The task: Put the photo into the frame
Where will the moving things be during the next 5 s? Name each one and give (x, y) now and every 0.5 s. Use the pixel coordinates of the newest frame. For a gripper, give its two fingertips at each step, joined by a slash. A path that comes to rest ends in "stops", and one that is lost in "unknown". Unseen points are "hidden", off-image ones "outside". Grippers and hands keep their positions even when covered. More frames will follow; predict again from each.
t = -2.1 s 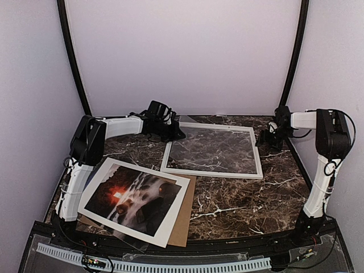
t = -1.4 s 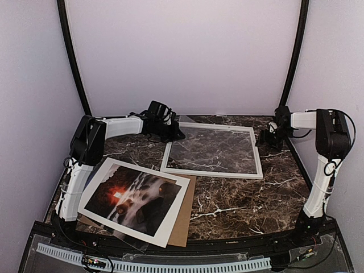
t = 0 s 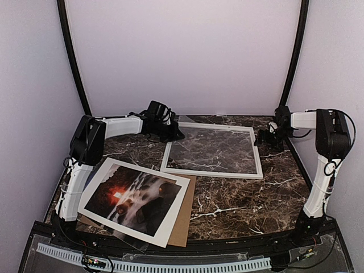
robot's right gripper: (254, 144)/(270, 150) (254, 144)/(270, 150) (254, 144)/(270, 150) (254, 144)/(270, 150) (254, 144)/(270, 150) (254, 144)/(270, 150) (254, 144)/(270, 150) (253, 141)/(269, 147) (239, 134)/(255, 139) (227, 140)/(241, 145) (226, 142)/(241, 147)

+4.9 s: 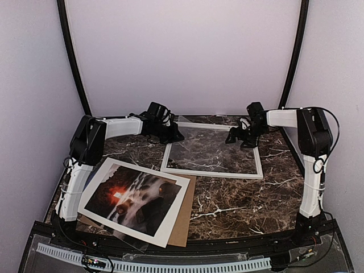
robot's left gripper: (183, 139)/(184, 139) (182, 142)/(186, 141) (178, 146)/(185, 143) (174, 146)/(183, 143) (170, 143)/(180, 141) (164, 141)/(174, 140) (155, 128)/(166, 127) (130, 138)/(143, 138) (105, 165)/(118, 161) (107, 173)/(118, 166) (96, 166)/(107, 159)
robot's right gripper: (226, 142)/(241, 147) (226, 143)/(241, 147) (226, 143)/(241, 147) (226, 143)/(241, 147) (227, 143)/(241, 147) (227, 143)/(242, 147) (227, 141)/(242, 146) (219, 134)/(235, 138) (174, 175)/(192, 172) (173, 185)/(190, 185) (172, 187)/(189, 188)

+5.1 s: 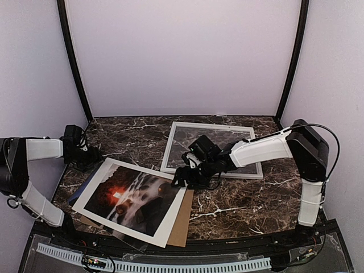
white mat board: (133, 197) (132, 198) (134, 198) (140, 198) (143, 198) (144, 199) (146, 200) (146, 199) (144, 198) stops
robot's left gripper: (94, 167)/(105, 160) (93, 171)/(103, 165) (98, 175)/(105, 170) (106, 178)/(114, 173) (110, 179)/(121, 174) (112, 180)/(120, 178) (113, 180)/(116, 180) (113, 179)/(113, 179) (113, 176)/(113, 176) (116, 175)/(116, 175) (116, 175)/(117, 175)
robot's right gripper: (172, 187)/(189, 188) (171, 187)/(187, 189) (170, 186)/(187, 189) (172, 185)/(189, 189) (173, 185)/(190, 189) (174, 185)/(191, 189) (178, 185)/(196, 188) (180, 181)/(199, 183) (181, 173)/(200, 174) (184, 180)/(196, 183) (185, 179)/(189, 180)

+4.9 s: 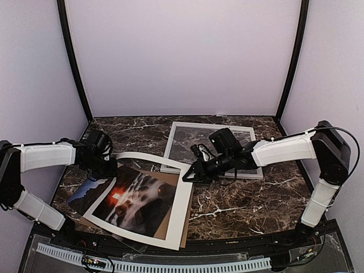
white mat board: (143, 197) (146, 198) (163, 182) (189, 155) (204, 150) (220, 146) (223, 148) (222, 151) (222, 137) (216, 131) (215, 130)
robot's left gripper: (116, 175)/(117, 175) (113, 173)/(118, 173) (110, 162)/(120, 159) (111, 155)/(122, 152) (117, 154)/(128, 152) (120, 156)/(132, 154) (128, 155)/(140, 153) (143, 151)/(154, 150) (157, 145)/(166, 146) (164, 124)/(172, 131) (161, 119)/(169, 126)
robot's right gripper: (184, 179)/(189, 181) (190, 173)/(192, 174) (197, 160)/(197, 160) (230, 128)/(231, 128) (255, 120)/(255, 120) (259, 127)/(259, 127) (263, 129)/(263, 129) (261, 137)/(262, 138) (263, 126)/(263, 126) (256, 118)/(256, 117) (259, 117)/(259, 117)

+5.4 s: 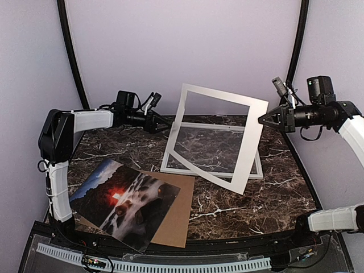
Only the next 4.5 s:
white mat board: (216, 136) (214, 135) (212, 135) (212, 135) (211, 135) (210, 133) (208, 139) (209, 144) (211, 147) (212, 148)
robot's left gripper: (165, 121)/(170, 127) (172, 120)/(174, 125) (178, 125)/(177, 126) (171, 133)/(171, 133) (170, 130)/(170, 130) (172, 133)/(172, 132) (176, 129)/(176, 129) (175, 141)/(175, 141) (179, 142)/(179, 142) (179, 144)/(180, 144)
robot's right gripper: (259, 120)/(259, 120) (262, 120)/(262, 120) (259, 121)/(259, 121) (262, 121)/(262, 121) (261, 121)/(261, 121) (262, 125)/(266, 128) (269, 126)/(276, 129) (268, 132)/(275, 134) (267, 135)/(274, 137) (266, 138)/(273, 140)

